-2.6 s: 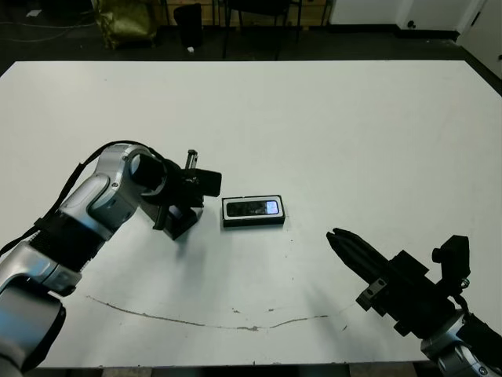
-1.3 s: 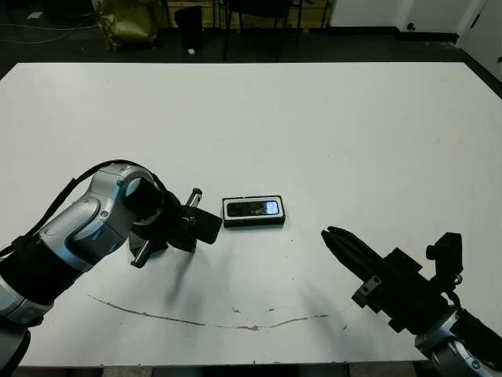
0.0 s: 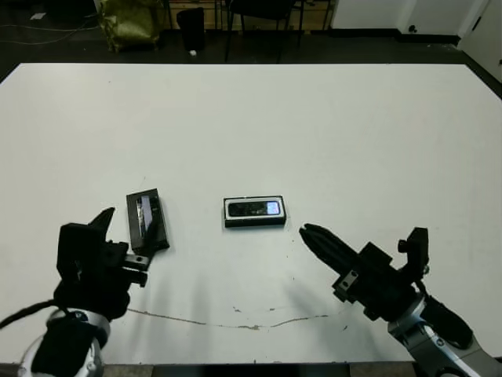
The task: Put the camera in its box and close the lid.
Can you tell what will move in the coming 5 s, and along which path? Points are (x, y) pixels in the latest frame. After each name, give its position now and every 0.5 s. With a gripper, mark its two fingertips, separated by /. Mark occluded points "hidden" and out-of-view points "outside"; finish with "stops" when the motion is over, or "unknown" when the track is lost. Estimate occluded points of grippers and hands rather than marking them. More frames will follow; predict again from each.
black box lid: (147, 221) (147, 221) (147, 221) (147, 221) (147, 221) (147, 221) (147, 221) (147, 221) (145, 221) (139, 225) (119, 229)
left gripper: (114, 207)/(157, 214) (109, 208)/(171, 210) (119, 218)/(186, 213) (111, 217)/(174, 208) (113, 217)/(171, 209) (117, 220)/(172, 213) (117, 224)/(171, 219) (118, 229)/(170, 225) (120, 230)/(166, 224) (118, 233)/(160, 231) (96, 235)/(139, 239)
right gripper: (300, 229)/(304, 225) (296, 230)/(301, 226) (293, 231)/(299, 226) (292, 233)/(297, 228) (291, 235)/(296, 231) (290, 236)/(296, 232) (291, 237)/(296, 232) (291, 239)/(296, 234) stops

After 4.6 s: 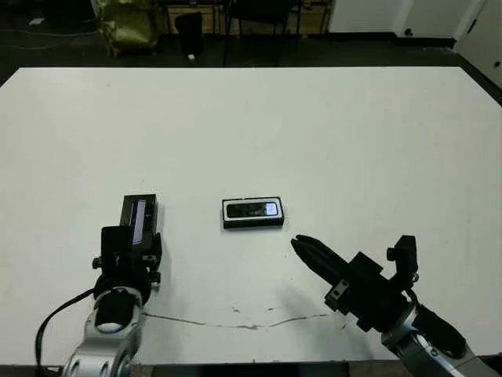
black box lid: (137, 225) (115, 230) (124, 132) (195, 127) (241, 144) (258, 164) (258, 182) (257, 200) (259, 204) stops
left gripper: (118, 233)/(158, 232) (90, 236)/(134, 240) (87, 139)/(140, 158) (165, 113)/(196, 155) (219, 122)/(234, 168) (239, 143)/(249, 186) (240, 160)/(249, 200) (242, 177)/(248, 214) (245, 182)/(250, 217) (243, 183)/(248, 217) (237, 184)/(242, 219)
right gripper: (291, 240)/(296, 236) (292, 242)/(297, 238) (304, 233)/(310, 229) (343, 194)/(350, 190) (358, 167)/(364, 163) (355, 162)/(361, 158) (347, 165)/(353, 161) (340, 167)/(345, 164) (339, 170)/(346, 167) (338, 175)/(344, 172) (337, 177)/(343, 174)

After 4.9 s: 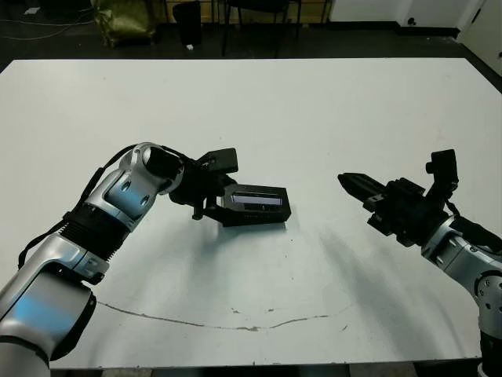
left gripper: (238, 184)/(242, 219) (236, 183)/(241, 217) (235, 183)/(240, 216) (233, 184)/(239, 219) (230, 187)/(238, 223) (227, 190)/(237, 228) (228, 192)/(238, 229) (233, 190)/(241, 228) (235, 181)/(242, 228) (232, 182)/(237, 231) (219, 191)/(222, 241)
right gripper: (337, 176)/(344, 173) (335, 180)/(341, 177) (334, 183)/(340, 179) (333, 185)/(339, 181) (331, 187)/(337, 183) (330, 190)/(336, 186) (330, 192)/(336, 188) stops

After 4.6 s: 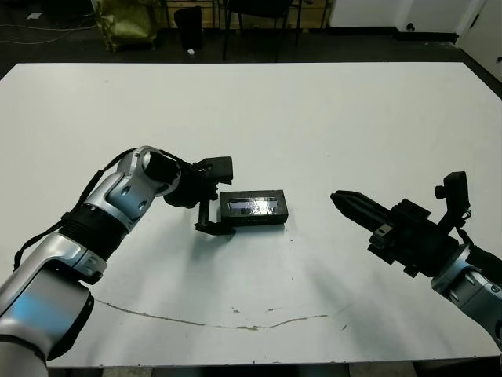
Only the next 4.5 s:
left gripper: (231, 183)/(236, 232) (216, 193)/(218, 243) (189, 191)/(198, 236) (176, 144)/(197, 166) (224, 151)/(236, 157) (243, 175)/(249, 175) (235, 199)/(240, 199) (235, 201)/(240, 202) (218, 180)/(223, 180) (191, 151)/(196, 152)
right gripper: (330, 195)/(336, 191) (332, 195)/(337, 191) (333, 194)/(339, 190) (332, 192)/(338, 188) (330, 190)/(336, 188) (332, 189)/(338, 187) (336, 188)/(342, 187) (335, 188)/(341, 186) (339, 185)/(345, 184) (344, 184)/(351, 182)

